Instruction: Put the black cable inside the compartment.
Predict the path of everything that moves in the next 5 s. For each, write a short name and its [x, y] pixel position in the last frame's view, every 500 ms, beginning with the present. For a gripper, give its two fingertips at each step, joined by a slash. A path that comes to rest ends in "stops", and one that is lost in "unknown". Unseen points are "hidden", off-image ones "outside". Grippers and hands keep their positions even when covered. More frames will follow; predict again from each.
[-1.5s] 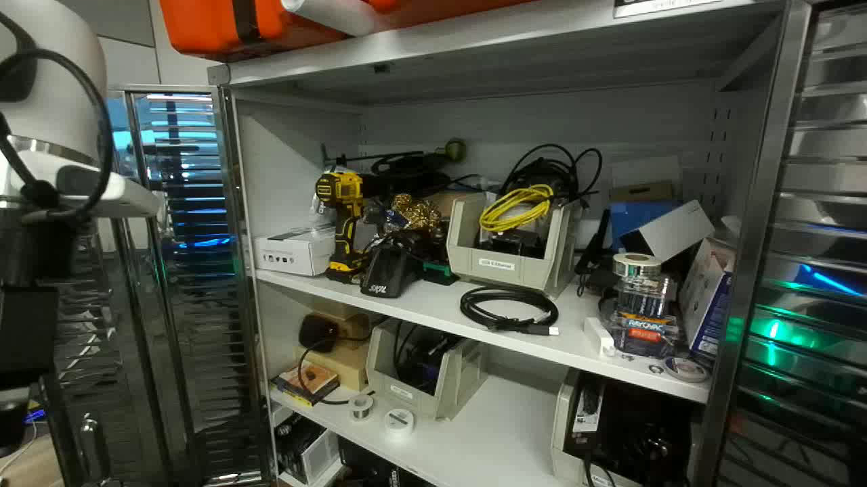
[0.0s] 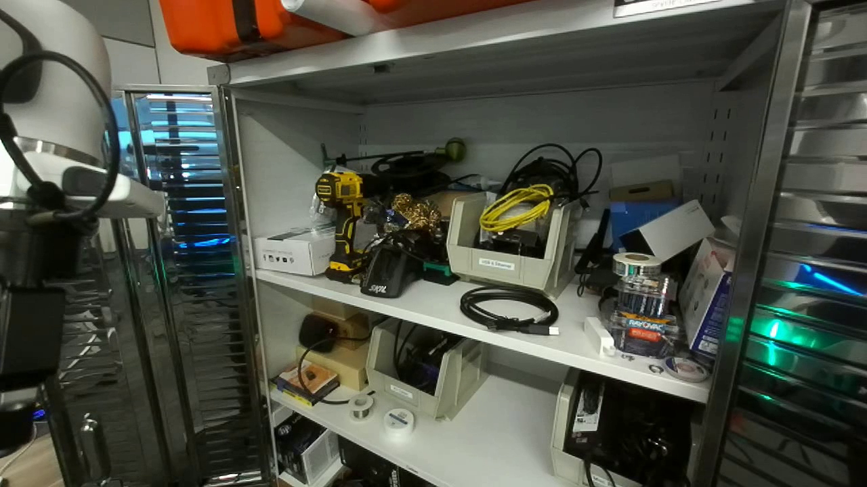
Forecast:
coiled black cable: [508, 310] [508, 310] [508, 310] [508, 310] [508, 310] [508, 310] [508, 310] [506, 310] [498, 309] [487, 310] [473, 301]
gripper: [14, 441]/outside [179, 407]/[140, 397] [336, 355]/[295, 344] [419, 311]/[387, 298] [480, 311]/[453, 290] [515, 326]/[491, 298] [516, 330]/[494, 303] [514, 335]/[492, 311] [509, 332]/[500, 322] [500, 333]/[494, 328] [487, 314]/[481, 311]

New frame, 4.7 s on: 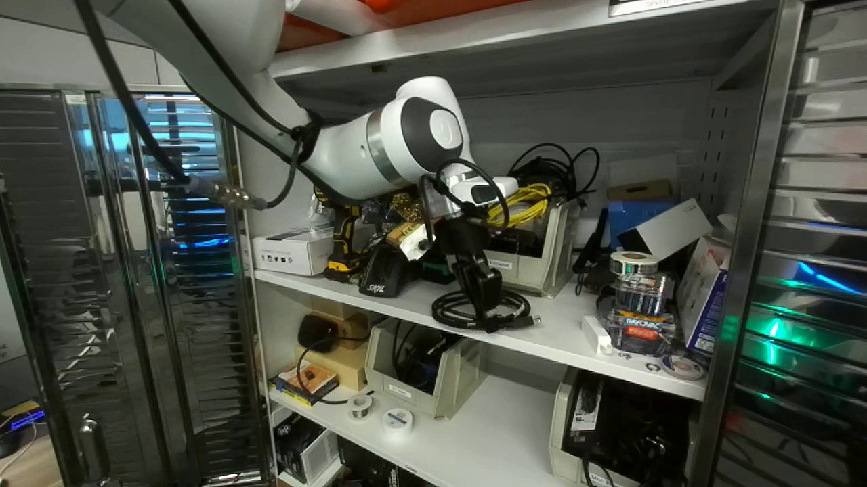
coiled black cable: [482, 311] [468, 295] [463, 262] [483, 238] [503, 213] [517, 197] [511, 213] [508, 221] stops
gripper: [495, 330]/[489, 326] [483, 308]/[477, 305] [473, 272]/[467, 270] [500, 225]/[494, 222] [522, 207]/[516, 204] [524, 205]/[519, 202] [530, 214]/[519, 207] [518, 209]/[499, 200] [488, 198]/[468, 197] [420, 255]/[394, 250] [328, 285]/[291, 269]

